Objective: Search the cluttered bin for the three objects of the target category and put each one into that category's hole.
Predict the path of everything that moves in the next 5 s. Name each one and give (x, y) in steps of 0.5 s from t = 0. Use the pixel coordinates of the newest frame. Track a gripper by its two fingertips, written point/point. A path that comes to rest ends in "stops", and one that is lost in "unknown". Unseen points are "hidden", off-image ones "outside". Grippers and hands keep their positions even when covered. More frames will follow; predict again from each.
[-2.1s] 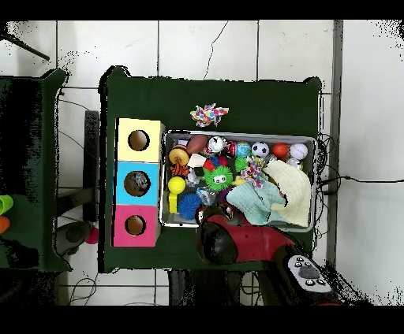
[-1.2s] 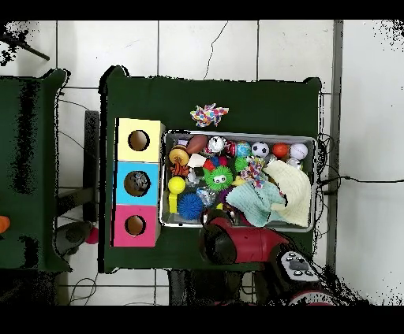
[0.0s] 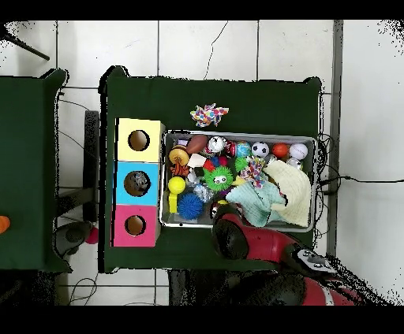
crumpled foil ball: (203, 192) (202, 192) (200, 191) (199, 190) (199, 189) stops
yellow ball: (221, 209) (220, 209) (220, 210) (218, 210) (216, 211) (212, 211) hidden hidden hidden hidden hidden
gripper: (219, 200)/(230, 199) (218, 198)/(229, 199) (212, 201)/(223, 202) (211, 199)/(221, 201) (209, 198)/(219, 200) (206, 197)/(216, 199) (197, 194)/(206, 197) (187, 193)/(196, 196) stops

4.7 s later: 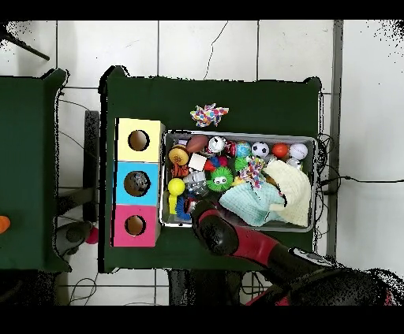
gripper: (188, 194)/(199, 195) (189, 193)/(199, 195) (189, 193)/(200, 194) (189, 192)/(200, 192) (190, 189)/(200, 190) (193, 189)/(193, 189) (192, 189)/(192, 189) (194, 194)/(194, 194) stops

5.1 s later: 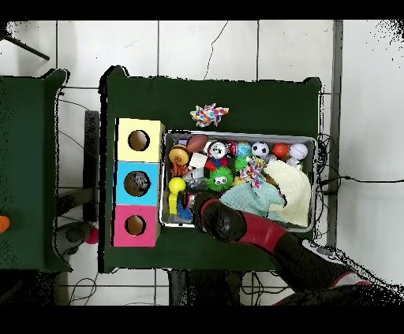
gripper: (185, 192)/(195, 193) (181, 194)/(192, 194) (189, 201)/(200, 198) (192, 193)/(202, 189) (202, 189)/(213, 187) (202, 187)/(213, 188) (196, 188)/(206, 191) (190, 188)/(199, 191) (189, 189)/(198, 192) (189, 188)/(195, 191) (188, 190)/(188, 190)

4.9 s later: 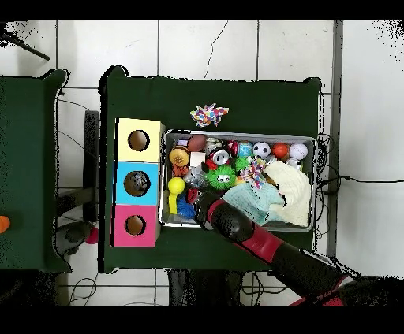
blue spiky ball: (188, 206) (188, 206) (187, 205) (187, 206) (186, 209) (186, 208) (188, 206) (190, 204) (191, 200) (192, 192) (194, 190)
gripper: (188, 190)/(188, 190) (188, 189)/(190, 189) (188, 185)/(196, 189) (188, 184)/(196, 188) (181, 209)/(191, 211) (182, 211)/(192, 212) (185, 217)/(196, 217) (188, 213)/(199, 212) (193, 208)/(197, 208) (199, 192)/(199, 192) (202, 193)/(202, 193)

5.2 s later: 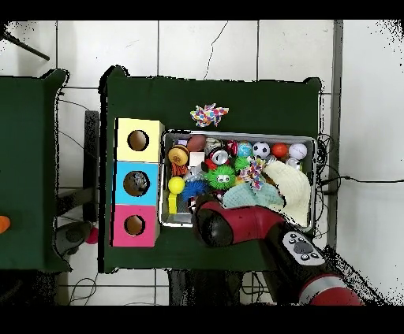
blue spiky ball: (195, 191) (203, 191) (210, 188) (213, 185) (217, 178) (223, 175) (227, 174) (227, 174) (219, 180) (208, 190) (207, 190)
green spiky toy with eyes: (221, 177) (222, 177) (223, 175) (224, 173) (227, 173) (228, 172) (229, 172) (228, 172) (227, 174) stops
gripper: (203, 191)/(203, 191) (214, 188)/(214, 188) (223, 185)/(223, 185) (227, 180)/(227, 180) (231, 174)/(231, 174) (239, 171)/(239, 171) (242, 168)/(242, 168) (243, 167)/(243, 167) (246, 171)/(254, 163) (254, 172)/(264, 165) (239, 185)/(251, 183)

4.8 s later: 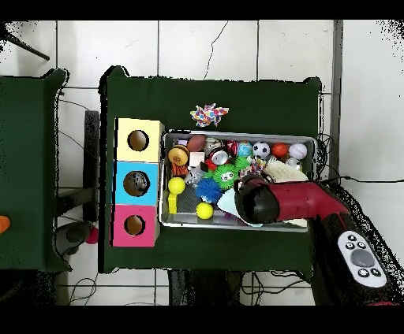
blue spiky ball: (208, 190) (207, 190) (210, 187) (211, 188) (212, 189) (213, 191) (215, 191) (215, 191) (217, 191) (220, 190) hidden
green spiky toy with eyes: (225, 175) (225, 175) (225, 175) (226, 175) (226, 175) (226, 175) (227, 175) (227, 175) (228, 175) (235, 176) (241, 182)
light blue cloth: (249, 202) (251, 201) (252, 201) (252, 201) (252, 201) (252, 201) (252, 201) (252, 201) (252, 201) (255, 201) (260, 199)
yellow ball: (205, 210) (205, 210) (205, 210) (205, 210) (205, 210) (205, 210) hidden hidden hidden hidden (192, 208)
gripper: (246, 180)/(258, 177) (221, 188)/(232, 188) (202, 185)/(213, 185) (201, 176)/(212, 176) (198, 175)/(209, 174) (192, 171)/(204, 170) (192, 170)/(202, 169) (192, 170)/(202, 168) (193, 170)/(202, 168) (205, 174)/(213, 171) (219, 180)/(227, 176)

